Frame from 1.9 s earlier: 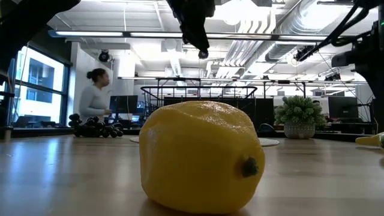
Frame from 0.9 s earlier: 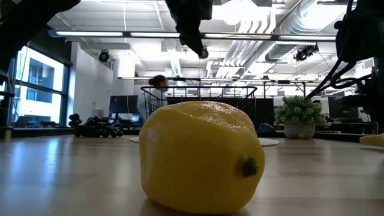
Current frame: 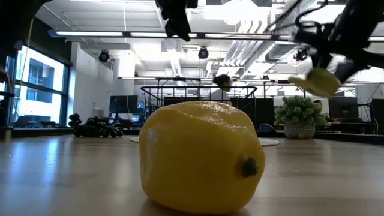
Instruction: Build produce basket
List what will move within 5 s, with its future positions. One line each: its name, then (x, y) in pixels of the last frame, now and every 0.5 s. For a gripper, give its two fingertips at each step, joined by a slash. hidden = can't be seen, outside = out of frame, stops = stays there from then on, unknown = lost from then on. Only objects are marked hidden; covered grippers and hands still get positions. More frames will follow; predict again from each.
yellow banana: (317, 83) (280, 46) (252, 37) (234, 66) (224, 89) (226, 99) (226, 101) hidden hidden hidden hidden
robot's left gripper: (188, 40)/(189, 34) (181, 40)/(182, 34) (176, 31)/(177, 25) (176, 32)/(176, 26) (176, 32)/(176, 26) (176, 32)/(176, 26) (175, 32)/(175, 27) (163, 29)/(163, 23) (145, 28)/(146, 21) (120, 42)/(119, 37) (98, 51)/(96, 46)
robot's right gripper: (311, 92)/(322, 96) (277, 49)/(285, 53) (250, 35)/(256, 38) (227, 55)/(233, 57) (223, 84)/(230, 85) (222, 99)/(228, 101) (217, 98)/(228, 102) (224, 91)/(236, 93) (221, 70)/(232, 71) (218, 58)/(228, 59) (217, 45)/(227, 47)

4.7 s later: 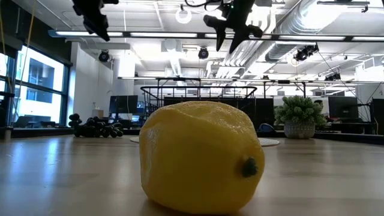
bunch of dark grapes: (95, 128) (95, 128) (95, 128) (95, 128) (95, 128) (95, 128) (95, 128) (95, 128) (93, 124) (94, 104) (113, 74)
robot's left gripper: (109, 41)/(108, 35) (88, 68)/(87, 66) (88, 79)/(87, 78) (85, 95)/(84, 97) (94, 98)/(91, 96) (101, 103)/(97, 104) (96, 122)/(92, 124) (93, 134)/(88, 136) (90, 135)/(89, 135) (97, 111)/(97, 111) (120, 68)/(120, 68)
robot's right gripper: (217, 51)/(228, 53) (218, 43)/(228, 45) (219, 48)/(228, 49) (226, 55)/(234, 55) (232, 59)/(239, 59) stops

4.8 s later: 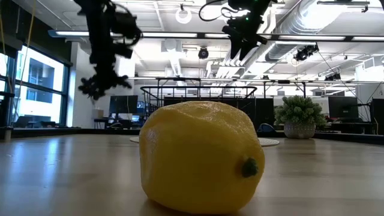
bunch of dark grapes: (97, 86) (132, 61) (157, 61) (175, 76) (173, 79) hidden hidden hidden hidden hidden hidden
robot's left gripper: (106, 89)/(107, 89) (138, 55)/(138, 55) (169, 59)/(168, 60) (177, 76)/(174, 79) (177, 80)/(171, 84) (178, 76)/(174, 80) (165, 52)/(164, 54) (140, 25)/(140, 24) (136, 15)/(136, 14) (125, 22)/(125, 20) (115, 19)/(115, 15)
robot's right gripper: (232, 59)/(239, 60) (234, 60)/(241, 62) (235, 61)/(242, 62) (236, 62)/(243, 62) (240, 63)/(247, 64) (239, 63)/(247, 64) (232, 56)/(241, 61) (224, 36)/(236, 44) (230, 10)/(242, 23) outside/(244, 16) outside/(251, 5)

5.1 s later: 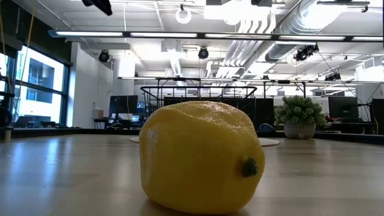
yellow lemon: (201, 157) (201, 157) (201, 157) (201, 157) (201, 157) (201, 157) (201, 157) (182, 116) (167, 62) (180, 43) (214, 65)
robot's left gripper: (114, 17)/(114, 12) outside outside outside outside outside outside outside outside outside outside
robot's right gripper: outside/(254, 3) outside outside outside outside/(227, 34) (137, 33)/(236, 107) (113, 123)/(235, 174) (170, 137)/(212, 157) (158, 43)/(174, 57) (174, 35)/(182, 43) (214, 64)/(219, 66)

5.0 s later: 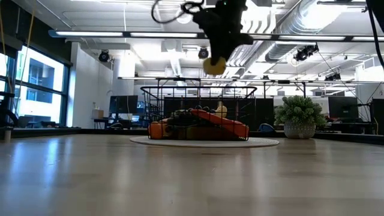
yellow lemon: (214, 65) (230, 91) (230, 101) (234, 116) (235, 119) stops
robot's left gripper: outside (52, 5)/outside (55, 8)/outside (61, 7)/outside outside outside outside outside outside (16, 62)/outside outside
robot's right gripper: (214, 64)/(219, 66) (229, 90)/(234, 90) (227, 97)/(236, 98) (223, 87)/(235, 89) (218, 69)/(230, 72) (228, 61)/(242, 64) (237, 44)/(256, 49) (252, 22)/(277, 31) (254, 11)/(282, 22) (250, 8)/(278, 21) (250, 8)/(278, 21)

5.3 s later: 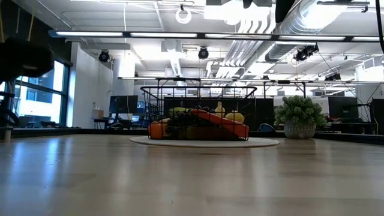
yellow-orange oval mango: hidden hidden (85, 45) (144, 59) (170, 42) (179, 68) (180, 82) (181, 96) (182, 109) (185, 110) (185, 110)
robot's left gripper: outside outside (102, 80)/(75, 77) (142, 73)/(140, 72) (165, 53)/(171, 51) (173, 75)/(180, 73) (172, 82)/(180, 82) (173, 83)/(180, 81) (165, 82)/(175, 81) (159, 56)/(167, 48) (140, 48)/(146, 33)
robot's right gripper: (250, 8)/(278, 21) (245, 15)/(273, 25) (231, 36)/(254, 41) (213, 34)/(230, 39) (214, 44)/(227, 48) (221, 55)/(234, 57) (225, 58)/(238, 60) (226, 58)/(238, 60) (228, 59)/(240, 61) (219, 53)/(232, 56) (203, 35)/(216, 42)

